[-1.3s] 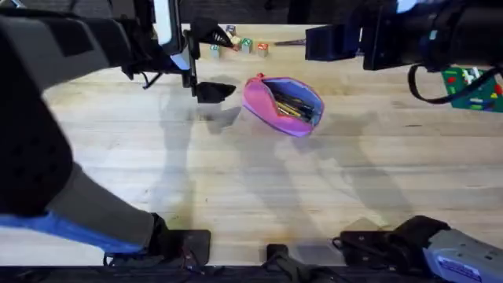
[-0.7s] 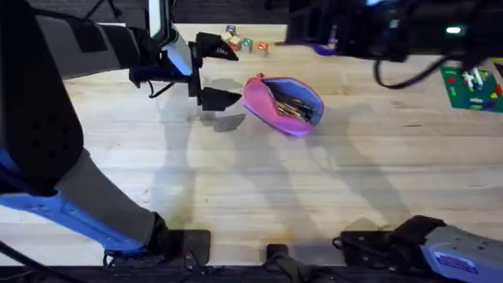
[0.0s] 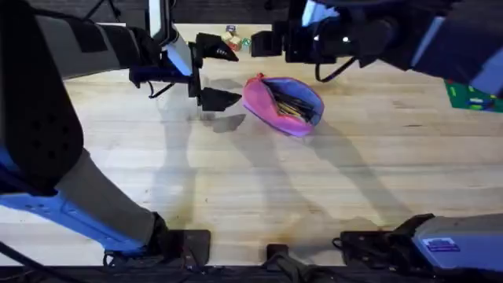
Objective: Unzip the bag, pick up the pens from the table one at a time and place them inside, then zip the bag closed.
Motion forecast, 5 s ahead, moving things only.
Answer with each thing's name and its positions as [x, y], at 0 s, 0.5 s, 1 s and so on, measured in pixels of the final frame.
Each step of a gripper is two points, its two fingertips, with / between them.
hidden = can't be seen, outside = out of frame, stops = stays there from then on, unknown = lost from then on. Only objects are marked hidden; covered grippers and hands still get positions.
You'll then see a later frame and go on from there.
robot's right gripper: [261, 50]/[298, 52] [253, 68]/[286, 70] [251, 70]/[281, 78] [255, 73]/[270, 78] [260, 70]/[261, 70] [260, 70]/[260, 70] [261, 49]/[265, 50] [248, 52]/[281, 59] [248, 53]/[281, 60] [248, 67]/[280, 70] [241, 71]/[271, 75]

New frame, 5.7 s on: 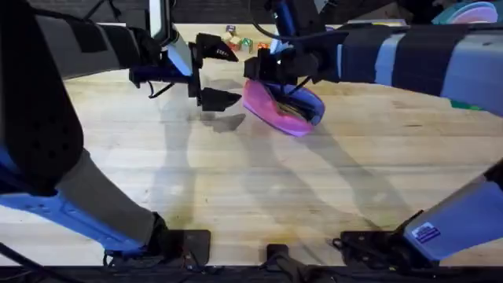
robot's left gripper: [237, 60]/[242, 93] [237, 60]/[242, 93] [237, 60]/[242, 93] [237, 60]/[242, 93] [238, 67]/[242, 98] [238, 65]/[242, 97] [252, 73]/[253, 103] [254, 88]/[254, 89] stops
robot's right gripper: [252, 74]/[259, 75] [254, 74]/[257, 75] [256, 71]/[257, 71] [258, 63]/[258, 63] [262, 63]/[262, 63] [253, 67]/[253, 67] [253, 67]/[253, 67] [252, 69]/[252, 69] [268, 77]/[269, 77] [280, 74]/[280, 74] [310, 79]/[310, 79]

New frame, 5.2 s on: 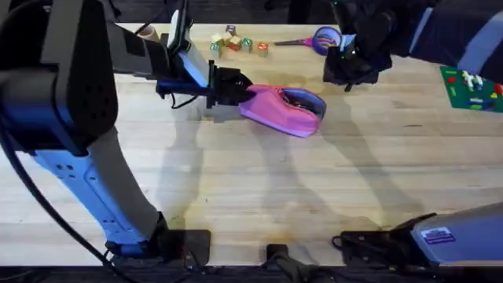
robot's left gripper: [256, 89]/[256, 89] [256, 89]/[256, 89] [256, 89]/[256, 90] [255, 74]/[256, 103] [243, 61]/[247, 94] [216, 53]/[225, 85] stops
robot's right gripper: [338, 79]/[339, 79] [331, 55]/[353, 57] [309, 53]/[349, 59] [308, 54]/[347, 63] [297, 65]/[333, 77] [281, 82]/[308, 96] [281, 81]/[304, 99] [267, 84]/[290, 101] [259, 81]/[281, 98] [253, 74]/[273, 90] [256, 69]/[271, 86]

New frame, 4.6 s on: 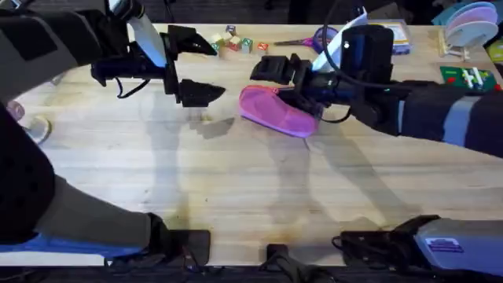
robot's left gripper: [216, 53]/[225, 85] [216, 53]/[225, 86] [216, 54]/[225, 86] [216, 54]/[225, 86] [217, 53]/[224, 89] [235, 70]/[238, 103] stops
robot's right gripper: [253, 74]/[273, 90] [255, 66]/[269, 83] [257, 52]/[271, 67] [261, 92]/[288, 95] [250, 91]/[291, 85] [255, 85]/[298, 88] [238, 107]/[282, 107] [242, 102]/[285, 106] [242, 85]/[280, 99] [242, 90]/[276, 104] [248, 84]/[275, 98]

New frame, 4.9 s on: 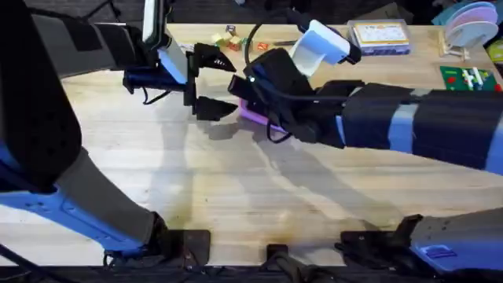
robot's left gripper: [235, 70]/[238, 103] [235, 70]/[238, 103] [235, 70]/[238, 103] [235, 70]/[238, 103] [235, 70]/[238, 103] [243, 71]/[244, 105] [249, 76]/[250, 108] [257, 86]/[257, 102] [258, 95]/[258, 96] [261, 97]/[261, 97] [261, 97]/[261, 97]
robot's right gripper: [245, 87]/[275, 101] [258, 85]/[271, 92] [264, 91]/[270, 94] [267, 92]/[267, 92] [264, 83]/[265, 83] [262, 84]/[262, 84] [261, 84]/[261, 84] [261, 84]/[261, 84] [268, 90]/[268, 90] [313, 93]/[313, 93] [341, 103]/[341, 103]

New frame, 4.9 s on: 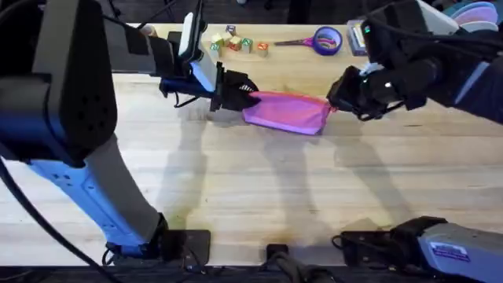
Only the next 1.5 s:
robot's right gripper: [338, 103]/[338, 103] [345, 104]/[345, 104] [342, 114]/[342, 114] [348, 85]/[384, 102]

